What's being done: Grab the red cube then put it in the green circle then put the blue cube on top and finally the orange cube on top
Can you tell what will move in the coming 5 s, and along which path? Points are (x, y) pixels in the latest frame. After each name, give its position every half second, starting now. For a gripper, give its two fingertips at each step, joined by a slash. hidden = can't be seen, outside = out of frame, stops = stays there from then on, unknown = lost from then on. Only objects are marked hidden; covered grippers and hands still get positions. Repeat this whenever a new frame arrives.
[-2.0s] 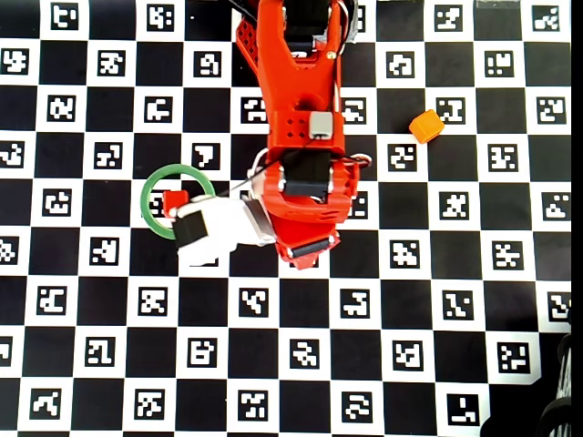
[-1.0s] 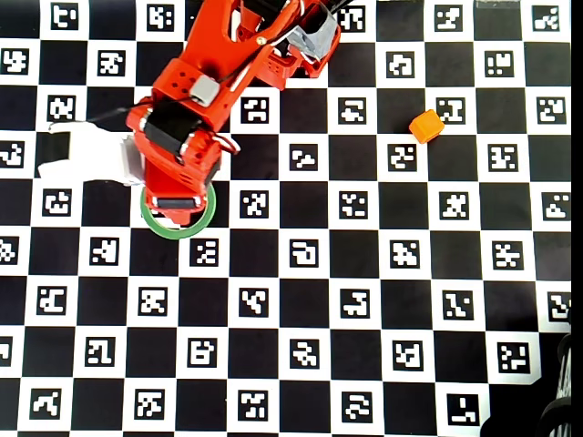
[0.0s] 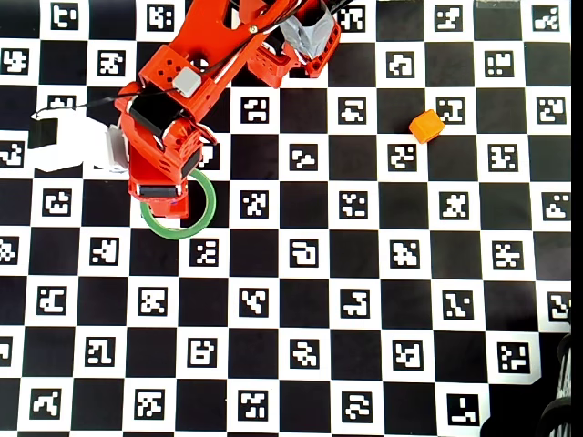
red robot gripper: (163, 206)/(164, 182) (162, 210)/(162, 186) (167, 210)/(168, 187) (182, 213)/(181, 189) (189, 214)/(188, 190) (176, 209)/(176, 186) (172, 212)/(173, 188) (171, 215)/(173, 190) (169, 211)/(170, 186) stops

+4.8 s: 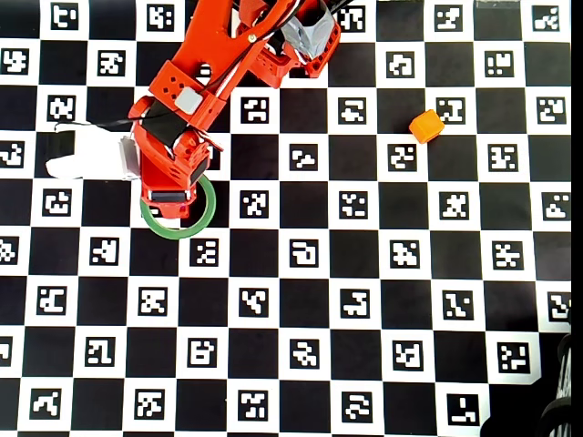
red robot gripper: (172, 208)/(173, 184) (173, 211)/(174, 187) (174, 212)/(175, 188) (175, 211)/(175, 186) (175, 218)/(175, 186) (174, 231)/(175, 185) (173, 244)/(174, 185) (175, 245)/(178, 180) (224, 244)/(232, 177) (300, 240)/(315, 175) (372, 216)/(386, 152)

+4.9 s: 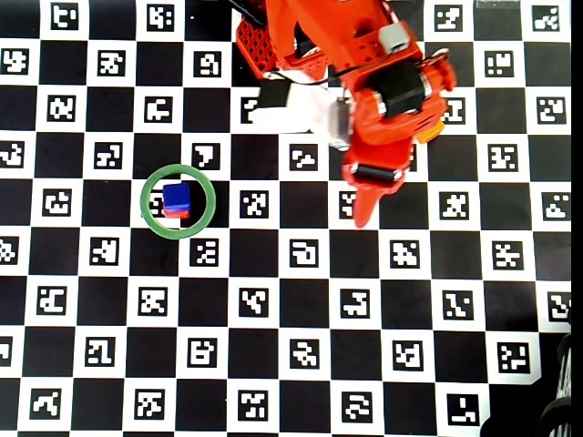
red robot gripper: (360, 226)/(378, 162) (418, 177)/(418, 112) (442, 157)/(435, 93) (442, 156)/(435, 95) (442, 154)/(435, 97) (442, 158)/(435, 102) (444, 165)/(435, 107) (440, 169)/(431, 112) (437, 171)/(427, 113) (439, 172)/(423, 114) (444, 171)/(421, 115)

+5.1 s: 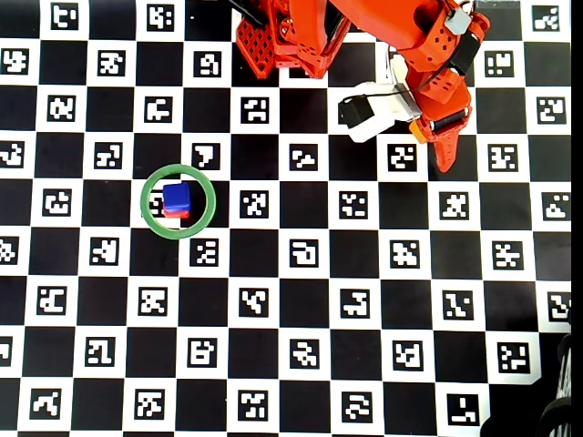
red robot gripper: (445, 170)/(421, 115) (449, 168)/(419, 115) (449, 167)/(419, 115) (432, 137)/(419, 116) (437, 133)/(424, 112) (436, 147)/(424, 126) (394, 182)/(385, 159) (302, 203)/(299, 179) (205, 204)/(206, 179) (173, 193)/(174, 168) (170, 197)/(170, 172)

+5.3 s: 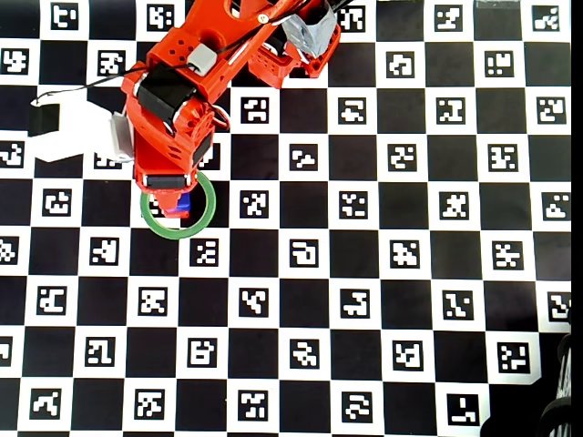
red robot gripper: (169, 198)/(169, 174) (170, 205)/(170, 181) (173, 208)/(173, 183) (163, 204)/(163, 180) (164, 201)/(164, 177) (168, 204)/(168, 179) (173, 206)/(173, 182) (177, 209)/(177, 185) (171, 208)/(170, 183) stops

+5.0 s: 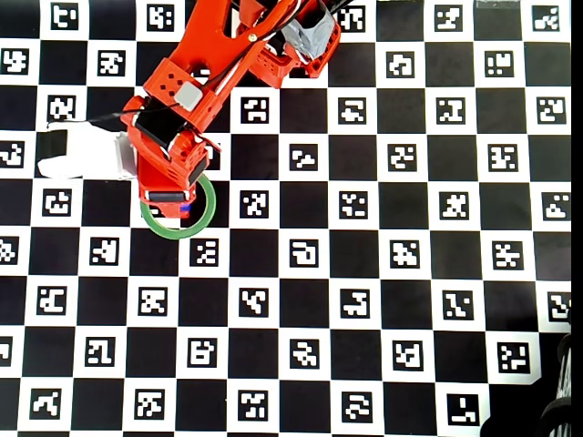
red robot gripper: (171, 208)/(170, 183) (174, 208)/(173, 184) (175, 209)/(174, 184) (175, 209)/(175, 184) (177, 221)/(175, 184) (182, 232)/(177, 177) (201, 212)/(202, 152) (246, 180)/(250, 144) (274, 182)/(270, 173) (280, 185)/(273, 182) (286, 172)/(278, 170)

